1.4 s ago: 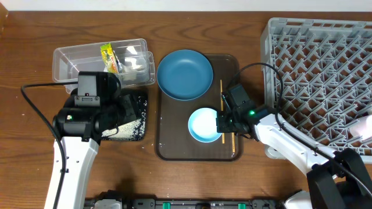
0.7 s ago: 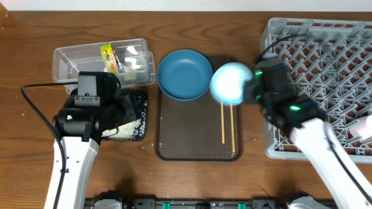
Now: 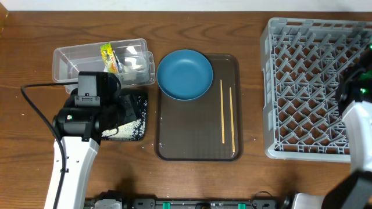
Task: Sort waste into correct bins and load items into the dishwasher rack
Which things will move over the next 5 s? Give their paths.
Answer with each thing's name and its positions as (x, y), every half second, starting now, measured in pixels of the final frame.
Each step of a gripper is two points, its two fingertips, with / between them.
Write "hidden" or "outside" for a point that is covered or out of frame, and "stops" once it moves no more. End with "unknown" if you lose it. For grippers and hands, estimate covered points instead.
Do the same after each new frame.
dark blue plate: (185, 75) (185, 75) (185, 75) (185, 75) (185, 75) (185, 75) (185, 76) (188, 84) (214, 67) (315, 34) (347, 40)
robot's right gripper: outside outside outside outside (359, 63)/outside (268, 56)/(288, 50) (208, 75)/(223, 73) (209, 84)/(209, 84) (242, 56)/(242, 56) (357, 25)/(357, 25) outside

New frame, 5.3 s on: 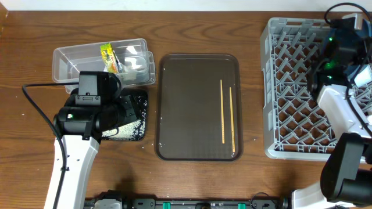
dark blue plate: (355, 49) (341, 53) (334, 55) (331, 57) stops
wooden chopstick: (232, 120) (232, 120) (232, 120) (232, 120) (232, 120) (232, 120) (232, 120) (248, 101) hidden hidden hidden
robot's right gripper: outside (344, 51)/(359, 48) (324, 61)/(343, 57) (302, 63)/(330, 58) (240, 90)/(255, 88) (223, 115)/(234, 113) (231, 121)/(232, 121) (240, 109)/(240, 109) (286, 91)/(286, 91) (273, 83)/(286, 83) (227, 94)/(240, 91)

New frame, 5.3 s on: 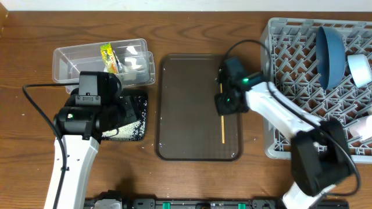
wooden chopstick: (222, 111) (221, 112) (262, 74) (289, 85) (278, 95) stops
robot's left gripper: (126, 112)/(141, 107) (126, 112)/(141, 107) (126, 112)/(141, 107) (125, 112)/(141, 107) (125, 106)/(145, 99) (136, 126)/(160, 125) (117, 128)/(147, 130) (111, 131)/(142, 133) stops
robot's right gripper: (218, 110)/(229, 108) (223, 115)/(223, 115) (267, 80)/(267, 80) (287, 87)/(288, 87) (276, 82)/(299, 85) (278, 95)/(308, 100) (281, 110)/(314, 114) (279, 132)/(311, 136) (279, 133)/(311, 138) (274, 127)/(306, 126) (271, 120)/(302, 119)

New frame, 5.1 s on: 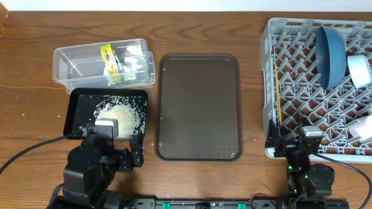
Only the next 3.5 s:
robot's left gripper: (110, 131)/(142, 133) (110, 131)/(142, 133) (110, 131)/(142, 133) (101, 130)/(131, 127) (105, 120)/(133, 118) stops

